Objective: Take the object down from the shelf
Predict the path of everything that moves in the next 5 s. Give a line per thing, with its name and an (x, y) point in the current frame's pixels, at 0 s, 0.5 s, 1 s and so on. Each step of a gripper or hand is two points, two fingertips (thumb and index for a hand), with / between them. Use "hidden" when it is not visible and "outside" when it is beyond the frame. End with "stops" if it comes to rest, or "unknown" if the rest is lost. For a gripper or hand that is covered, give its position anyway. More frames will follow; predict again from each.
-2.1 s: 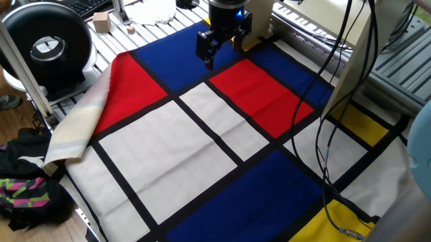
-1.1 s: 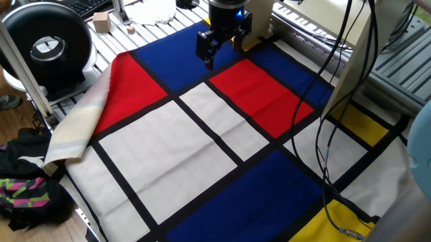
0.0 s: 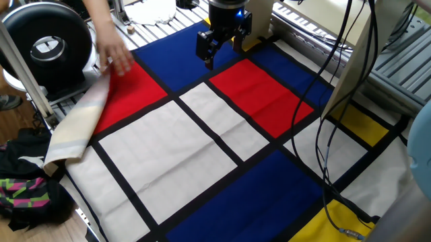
black robot gripper: (210, 69)/(238, 52) (215, 72)/(236, 58) (224, 78)/(234, 71) (224, 78)/(234, 71) (223, 77)/(232, 70) (218, 71)/(221, 69) (225, 69)/(229, 67) (229, 70)/(232, 68) (233, 70)/(236, 67) stops
human hand: (104, 73)/(121, 75) (115, 60)/(134, 61) (123, 46)/(135, 45) (123, 46)/(135, 45) (123, 46)/(135, 45) outside outside outside outside outside outside

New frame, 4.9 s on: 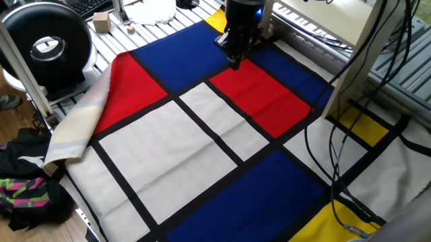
black robot gripper: (234, 70)/(237, 67) (237, 70)/(240, 67) (234, 68)/(237, 65) (232, 67)/(236, 65) (232, 67)/(236, 65) (241, 66)/(244, 63) (283, 58)/(286, 55) stops

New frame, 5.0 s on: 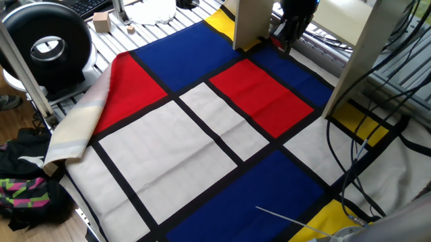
black robot gripper: (284, 56)/(288, 54) (281, 58)/(285, 55) (279, 58)/(282, 56) (279, 56)/(282, 54) (279, 56)/(282, 54) (267, 48)/(271, 46) (265, 43)/(268, 40) (269, 41)/(272, 38) (273, 40)/(277, 38) (273, 40)/(277, 38) (284, 30)/(287, 27)

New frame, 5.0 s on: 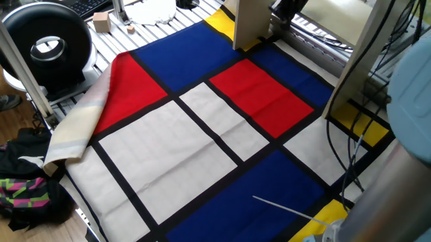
black robot gripper: (284, 30)/(287, 27) (284, 30)/(287, 27) (298, 11)/(302, 9) (298, 11)/(302, 9) (298, 11)/(302, 9) outside outside (294, 4)/(298, 2) (294, 4)/(298, 2) outside outside

